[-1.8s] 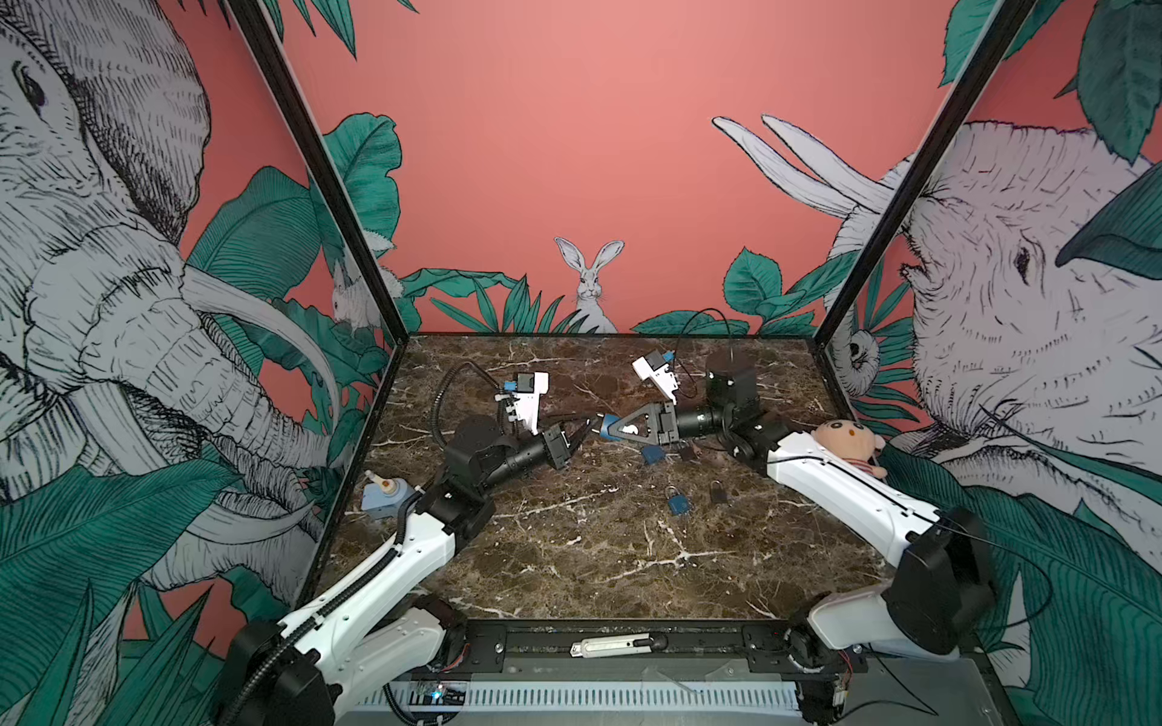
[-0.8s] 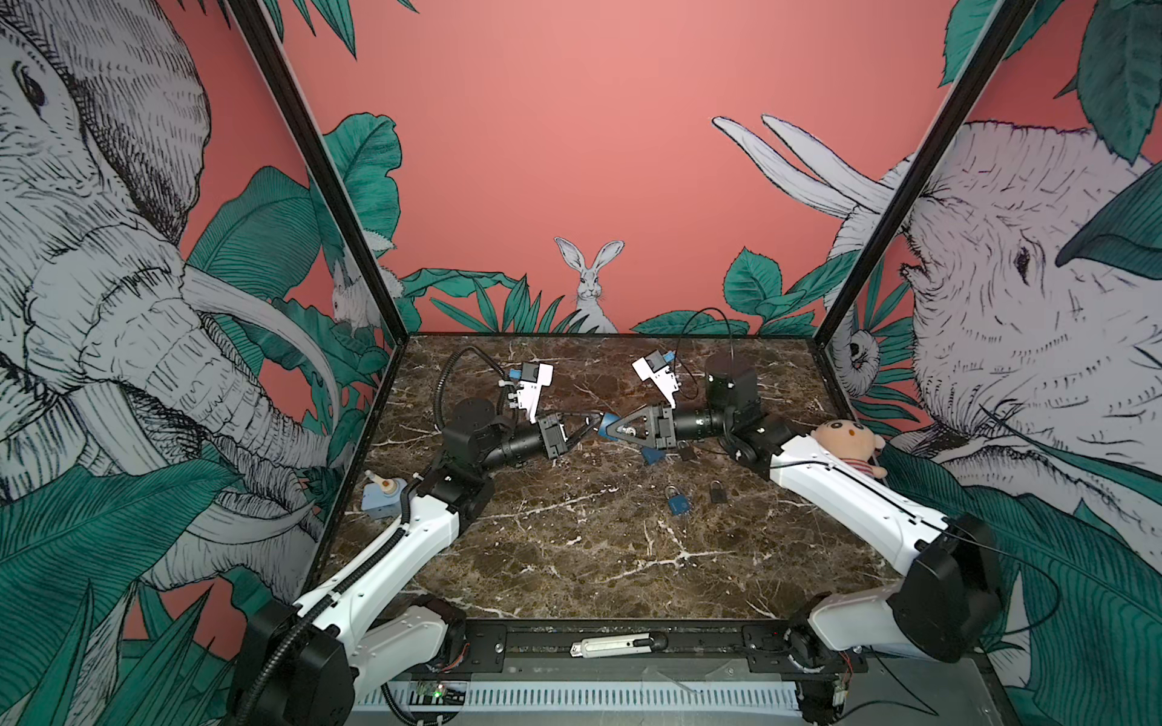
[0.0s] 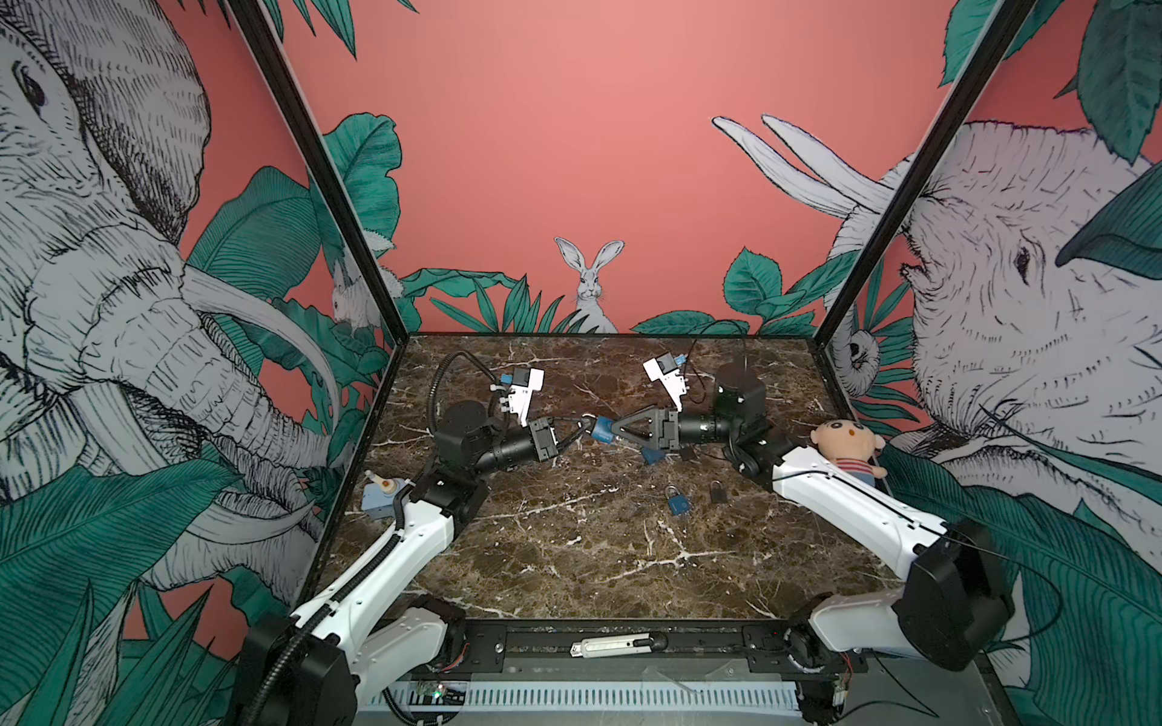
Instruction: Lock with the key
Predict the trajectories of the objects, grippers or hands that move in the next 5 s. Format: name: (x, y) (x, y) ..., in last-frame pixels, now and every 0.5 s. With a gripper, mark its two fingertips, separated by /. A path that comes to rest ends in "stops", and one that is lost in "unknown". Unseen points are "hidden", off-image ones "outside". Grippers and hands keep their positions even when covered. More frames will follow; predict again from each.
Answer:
blue padlock: (601, 428) (597, 423) (596, 420) (597, 416) (596, 413) (586, 418) (571, 432) (591, 470) (611, 497) (623, 514) (623, 515)
small silver key: (619, 432) (617, 427) (616, 423) (617, 419) (616, 417) (628, 419) (647, 422) hidden hidden hidden hidden
robot's left gripper: (588, 421)/(589, 421) (586, 415)/(587, 415) (585, 413)/(586, 413) (585, 408)/(586, 408) (585, 404)/(586, 404) (563, 389)/(564, 388) (561, 425)/(562, 424) (592, 484)/(593, 483) (608, 498)/(609, 498) (619, 505)/(621, 505) (615, 506)/(622, 505)
robot's right gripper: (613, 430)/(614, 427) (617, 428)/(618, 425) (616, 425)/(618, 422) (616, 421)/(618, 416) (615, 420)/(615, 420) (626, 422)/(626, 422) (653, 426)/(653, 426) (655, 461)/(655, 461) (654, 478)/(654, 478) (658, 485)/(658, 485) (655, 489)/(655, 489)

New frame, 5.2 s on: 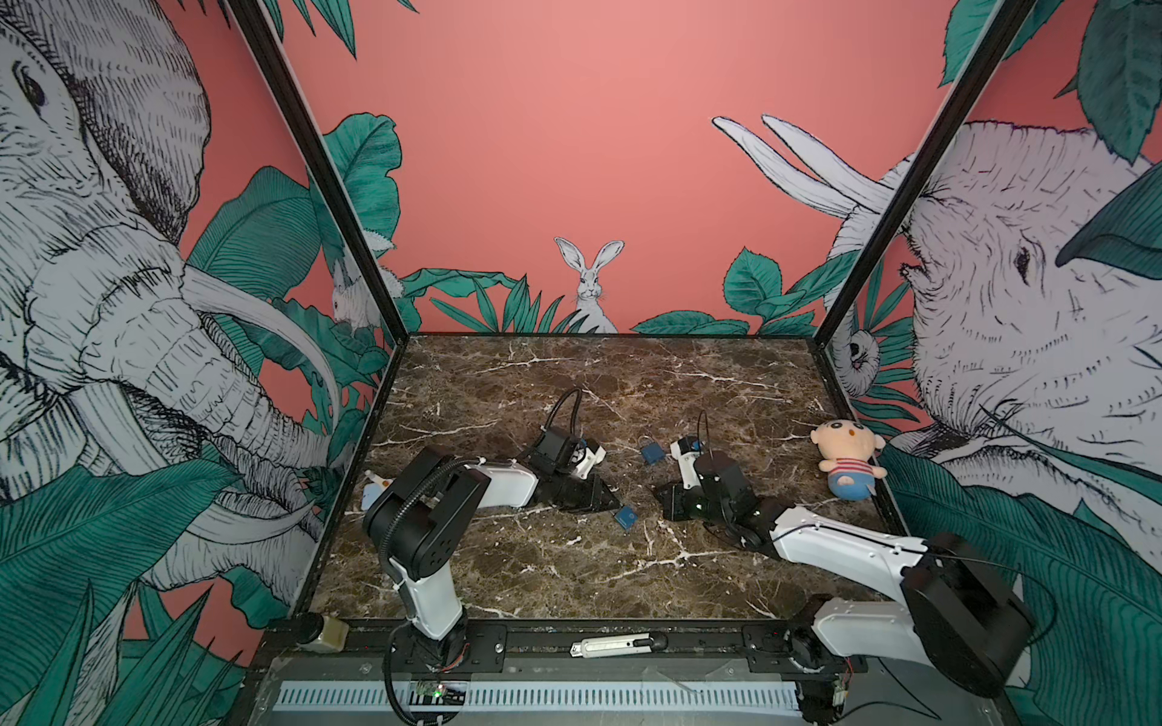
robot's left gripper: (611, 508)/(619, 506) (595, 487)/(605, 486) (575, 459)/(586, 458) (572, 459)/(582, 458) (561, 456)/(573, 455) (519, 421)/(544, 422) (454, 397)/(496, 396) (429, 433)/(467, 431) (452, 426)/(487, 428) stops
robot's right gripper: (654, 493)/(654, 493) (645, 500)/(645, 500) (631, 504)/(631, 504) (628, 506)/(630, 506) (631, 498)/(639, 497) (639, 442)/(664, 433) (709, 398)/(752, 398) (758, 429)/(804, 433) (751, 438)/(795, 441) (745, 430)/(788, 432) (744, 430)/(787, 432)

